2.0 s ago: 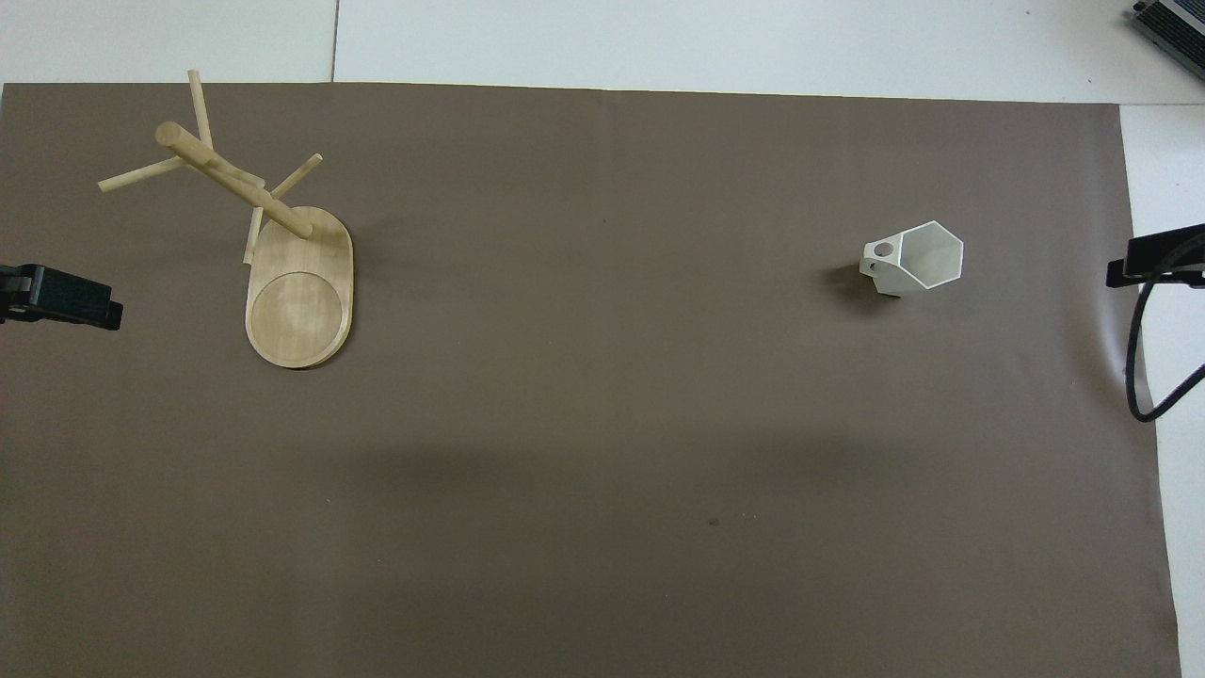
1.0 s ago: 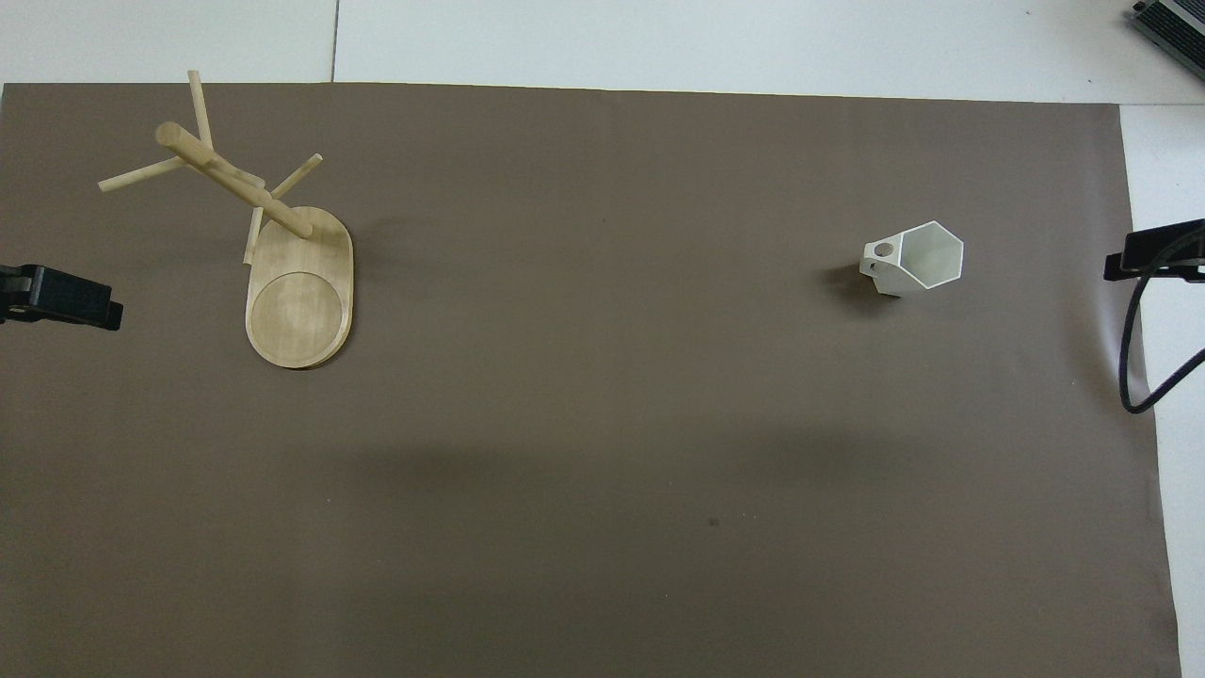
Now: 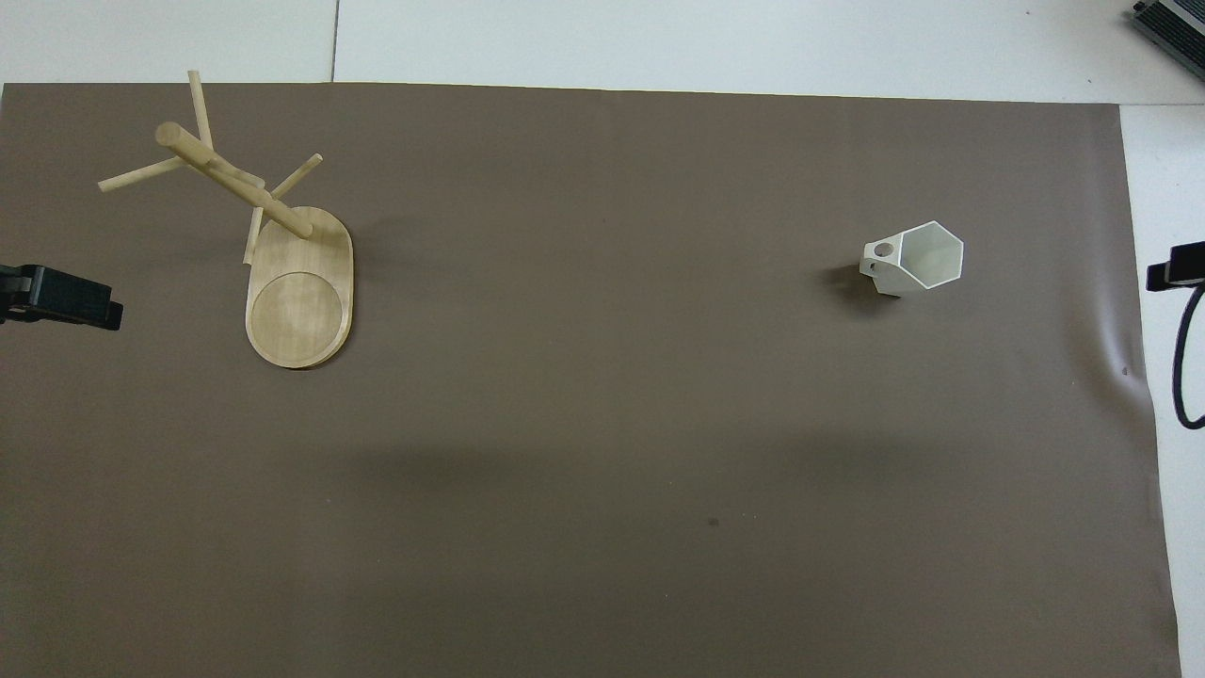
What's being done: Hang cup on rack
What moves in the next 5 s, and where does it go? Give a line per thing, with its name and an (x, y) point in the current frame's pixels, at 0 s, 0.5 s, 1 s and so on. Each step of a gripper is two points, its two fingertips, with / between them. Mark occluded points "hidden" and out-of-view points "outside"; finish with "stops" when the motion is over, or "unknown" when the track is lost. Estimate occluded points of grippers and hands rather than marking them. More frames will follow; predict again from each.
white hexagonal cup: (915, 258) (915, 258) (915, 258) (915, 258) (915, 258) (915, 258) (915, 258) (915, 258) (914, 258) (910, 246) (861, 234)
robot's right gripper: outside/(1157, 279) outside/(1141, 301) outside/(1144, 299) outside/(1140, 258) (1100, 241)/(1018, 240) (1010, 261)/(940, 258) (998, 265)/(930, 256) (983, 263)/(918, 251) (940, 252)/(909, 247) (935, 230)/(931, 229) (885, 236)/(881, 235)

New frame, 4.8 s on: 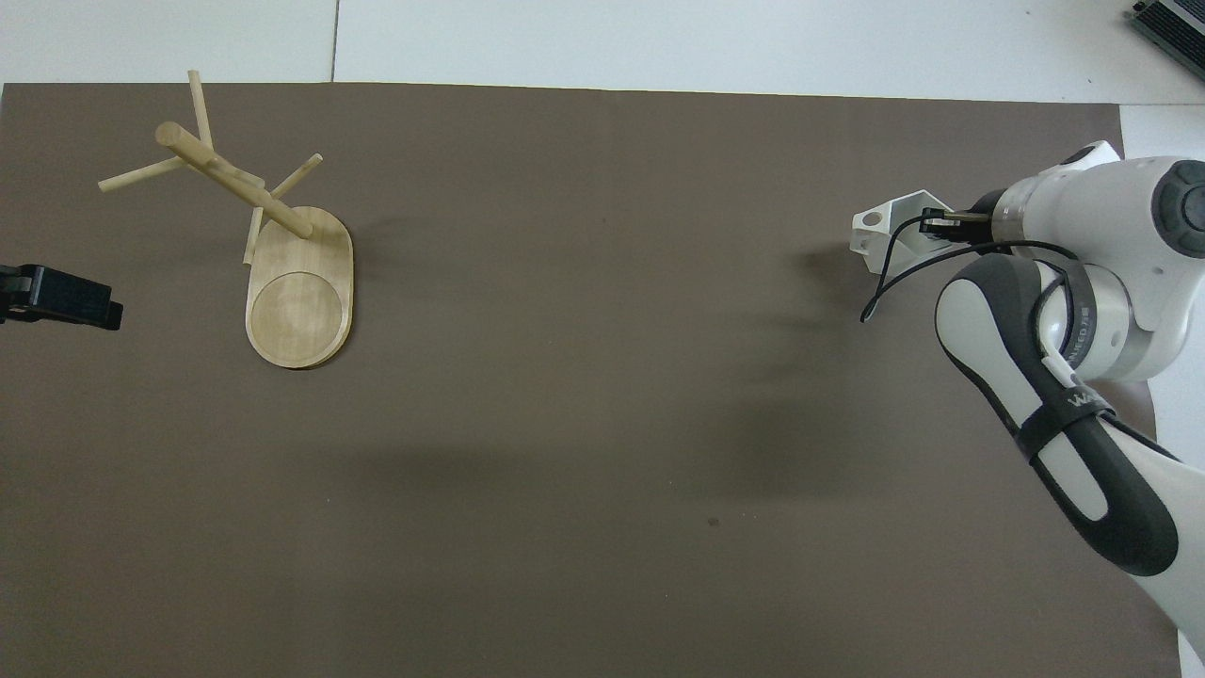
white hexagonal cup: (906, 232) (793, 237) (659, 217) (558, 231) (471, 243) (423, 267) (410, 273) stops
robot's left gripper: (107, 315)/outside (107, 315)/outside (107, 321)/outside (113, 316)/(3, 322) (205, 294)/(116, 345) (270, 227)/(232, 326) (276, 190)/(280, 283) (329, 245)/(331, 327) (351, 256)/(353, 340) (376, 263)/(376, 347) (377, 268)/(378, 329)
robot's right gripper: (916, 231)/(912, 230) (826, 233)/(823, 233) (695, 218)/(691, 217) (573, 228)/(569, 227) (492, 254)/(487, 253) (457, 270)/(452, 269) stops

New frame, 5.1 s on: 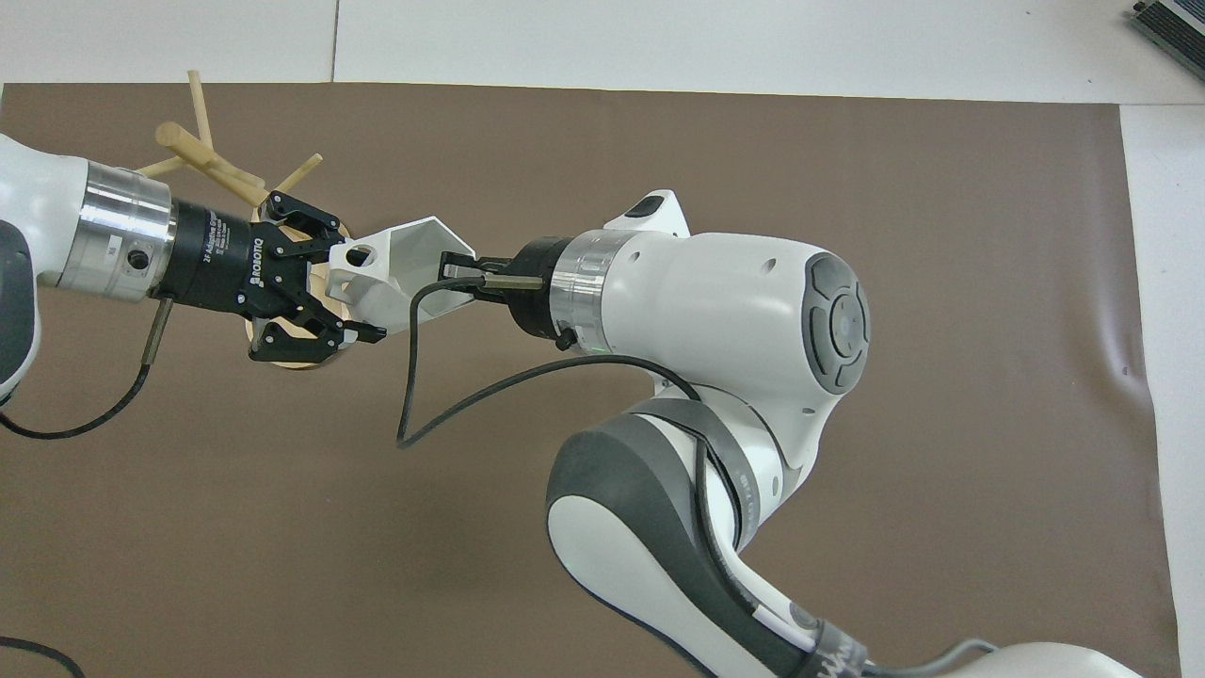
white hexagonal cup: (403, 275) (398, 276) (382, 271) (359, 250) (339, 224) (320, 207) (313, 196) (312, 190) (300, 183) (273, 181) (272, 185)
robot's left gripper: (377, 268)/(378, 329) (373, 269)/(374, 331) (359, 273)/(362, 336) (325, 251)/(345, 301) (297, 240)/(330, 278) (287, 234)/(327, 263) (283, 226)/(326, 248) (289, 218)/(333, 235) (279, 215)/(323, 229) (256, 217)/(300, 225) (259, 225)/(303, 229)
robot's right gripper: (451, 272)/(446, 271) (464, 273)/(430, 267) (495, 278)/(412, 263) (596, 230)/(520, 216) (821, 204)/(749, 209) (975, 254)/(892, 267) (1079, 314)/(990, 318) (1138, 334)/(1047, 332) outside/(1116, 336) outside/(1133, 311) outside/(1120, 286)

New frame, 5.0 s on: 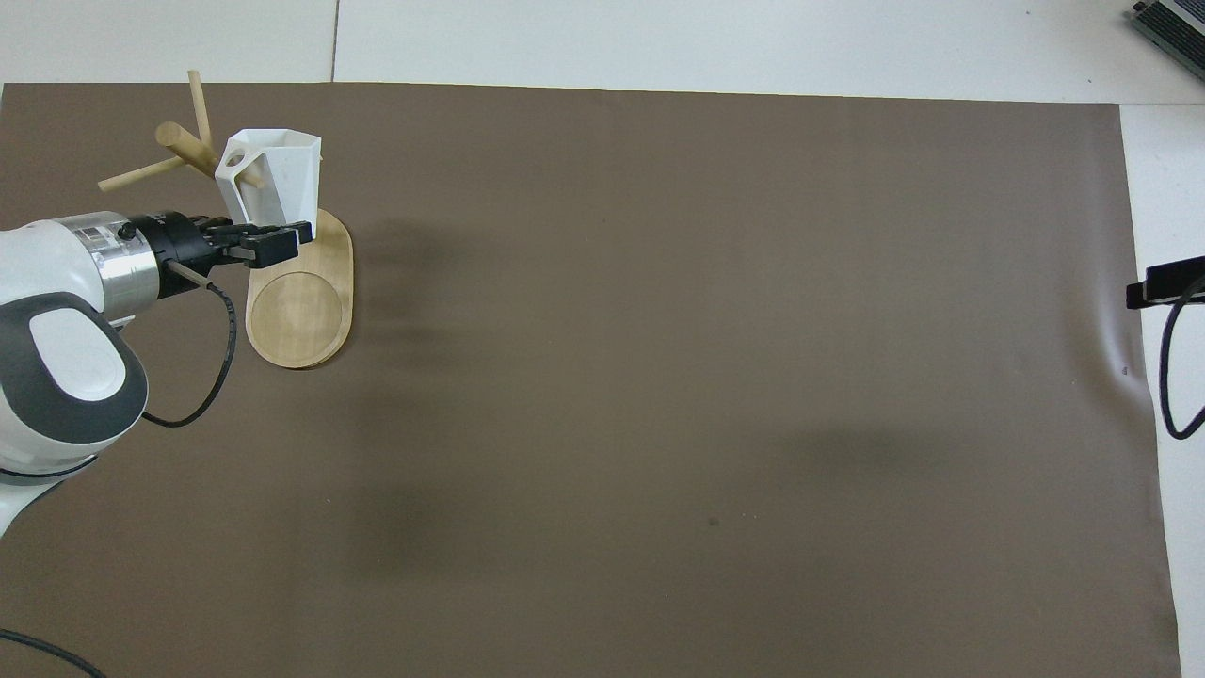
robot's left gripper: (259, 225)/(303, 229) (248, 226)/(291, 226) (250, 226)/(293, 226) (249, 227)/(293, 227) (247, 233)/(298, 233) (223, 258)/(283, 273) (180, 288)/(226, 345) (227, 300)/(230, 386) (243, 304)/(196, 384) (229, 303)/(141, 341) (180, 308)/(74, 308)

